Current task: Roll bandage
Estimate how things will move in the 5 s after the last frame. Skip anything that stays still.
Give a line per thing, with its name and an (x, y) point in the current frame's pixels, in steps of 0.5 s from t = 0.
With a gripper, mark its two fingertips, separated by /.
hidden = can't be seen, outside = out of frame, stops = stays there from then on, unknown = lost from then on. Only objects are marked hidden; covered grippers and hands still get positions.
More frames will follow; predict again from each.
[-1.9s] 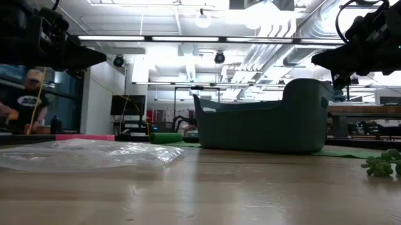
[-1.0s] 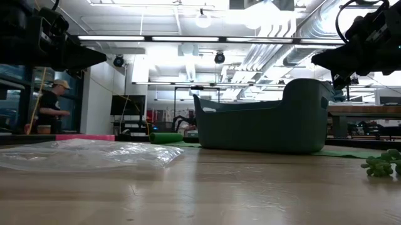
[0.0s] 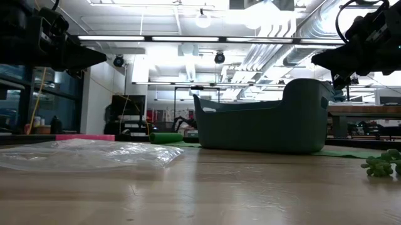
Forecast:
robot's left gripper: (107, 59)/(106, 59) (107, 59)/(106, 59) (107, 59)/(106, 59) (107, 59)/(107, 59) (117, 1)/(117, 0) (171, 4)/(171, 4) (194, 25)/(194, 24) (181, 49)/(181, 48) (184, 57)/(184, 57) (186, 76)/(189, 69) (181, 83)/(185, 74)
robot's right gripper: (313, 60)/(313, 60) (313, 60)/(313, 60) (313, 60)/(313, 60) (313, 60)/(313, 60) (313, 60)/(313, 60) (312, 60)/(312, 60) (315, 49)/(315, 49) outside (286, 28)/(287, 29) (338, 62)/(361, 63) (310, 87)/(334, 91)

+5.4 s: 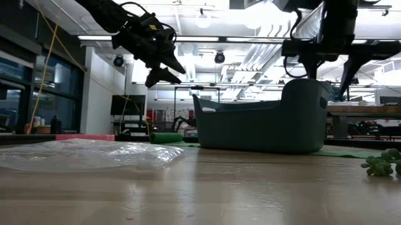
dark green plastic basket: (261, 120) (265, 116) (281, 109) (297, 109) (299, 117) (300, 123) (300, 123) (300, 123) (300, 123) (302, 123) (304, 122)
robot's left gripper: (181, 83)/(185, 74) (181, 84)/(184, 75) (184, 73)/(187, 64) (184, 74)/(187, 65) (184, 75)/(187, 66) (181, 78)/(185, 70) (174, 110)/(174, 110) (177, 127)/(177, 127) stops
robot's right gripper: (315, 93)/(339, 96) (320, 105)/(325, 105) (330, 74)/(330, 74) (343, 79)/(343, 79) (343, 80)/(347, 81) (330, 65)/(349, 66) (304, 51)/(305, 52) (352, 102)/(352, 102) (370, 142)/(370, 142) (390, 152)/(390, 152) (389, 150)/(389, 150)

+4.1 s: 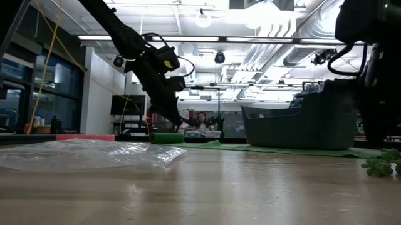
green bandage: (260, 148) (261, 148) (261, 148) (261, 148) (260, 148) (260, 148) (260, 148) (264, 149) (268, 149) (270, 149) (276, 150)
robot's left gripper: (180, 125)/(180, 125) (180, 126)/(180, 126) (180, 126)/(180, 126) (180, 126)/(180, 126) (180, 126)/(180, 126) (179, 126)/(179, 126) (180, 126)/(180, 126) (179, 126)/(179, 126) (177, 127)/(177, 127) (178, 140)/(178, 140) (193, 136)/(193, 136)
robot's right gripper: (370, 146)/(370, 146) (399, 153)/(399, 153) (376, 144)/(376, 144) (304, 82)/(304, 82) (317, 112)/(317, 112) (350, 117)/(350, 117) (371, 154)/(371, 154) outside outside stops

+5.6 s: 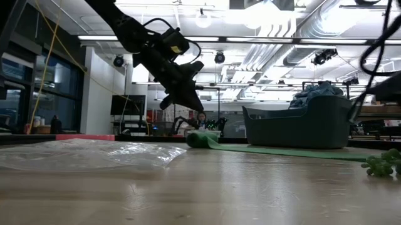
green bandage: (278, 150) (278, 150) (278, 150) (278, 150) (278, 150) (271, 150) (263, 149) stops
robot's left gripper: (203, 111)/(203, 111) (198, 115)/(198, 115) (202, 110)/(203, 110) (219, 120)/(225, 116) (226, 136)/(227, 135) (206, 144)/(206, 144) (177, 137)/(177, 137) (167, 122)/(167, 122) (174, 117)/(174, 117) (181, 116)/(181, 116) (179, 143)/(179, 143)
robot's right gripper: outside outside (392, 121)/(392, 121) (371, 117)/(371, 117) (347, 111)/(347, 111) (337, 107)/(337, 107) (336, 106)/(336, 106) (330, 121)/(330, 121) outside outside outside

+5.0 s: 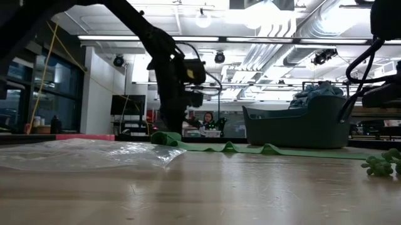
robot's left gripper: (179, 143)/(179, 143) (164, 147)/(164, 147) (155, 132)/(155, 132) (182, 119)/(182, 119) (179, 118)/(179, 118) (176, 119)/(176, 119) (182, 115)/(182, 115) (181, 131)/(181, 131) (173, 138)/(173, 138) (166, 139)/(166, 139) (168, 139)/(168, 139)
robot's right gripper: outside outside outside outside outside outside outside outside outside outside (400, 154)/(400, 154)

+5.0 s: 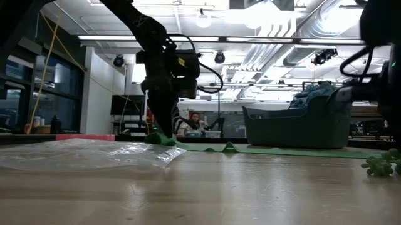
robot's left gripper: (168, 139)/(168, 139) (169, 139)/(169, 139) (173, 134)/(173, 134) (164, 127)/(164, 127) (164, 121)/(164, 121) (136, 138)/(136, 138) (146, 146)/(146, 146) (173, 138)/(173, 138) (214, 92)/(214, 92) (172, 116)/(172, 116) (187, 111)/(187, 111)
robot's right gripper: (400, 154)/(400, 154) outside outside outside outside (398, 138)/(398, 138) (375, 101)/(375, 101) (373, 73)/(373, 73) (364, 76)/(364, 76) (339, 126)/(339, 126) (279, 140)/(279, 140)

